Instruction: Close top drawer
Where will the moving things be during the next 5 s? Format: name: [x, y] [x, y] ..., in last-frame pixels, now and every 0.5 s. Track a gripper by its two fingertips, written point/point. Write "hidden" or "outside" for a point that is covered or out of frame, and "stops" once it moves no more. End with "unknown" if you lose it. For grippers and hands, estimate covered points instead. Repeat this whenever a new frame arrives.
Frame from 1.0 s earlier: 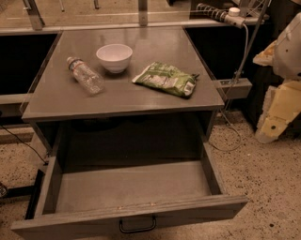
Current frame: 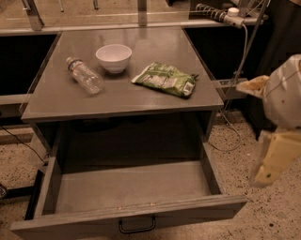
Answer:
gray top drawer: [131, 175] [131, 175] [131, 175] [131, 175] [131, 175] [131, 175] [131, 175] [131, 175] [131, 175] [131, 170] [130, 153]
robot gripper with yellow fingers: [237, 87]/[255, 184] [230, 127]/[246, 226] [225, 154]/[237, 238] [220, 178]/[227, 236] [212, 210]/[213, 226] [202, 220]/[204, 228] [195, 225]/[197, 230] [196, 224]/[197, 230] [195, 224]/[197, 230] [196, 210]/[204, 238] [197, 192]/[205, 238]

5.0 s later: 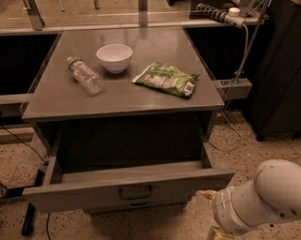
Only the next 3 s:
gray top drawer: [130, 153] [130, 145] [130, 143] [130, 135] [129, 133] stops
robot gripper with yellow fingers: [197, 192]/[205, 238] [190, 185]/[193, 212] [187, 173]/[188, 178] [188, 170]/[189, 175] [186, 169]/[188, 174] [187, 165]/[189, 181] [187, 154]/[194, 199]

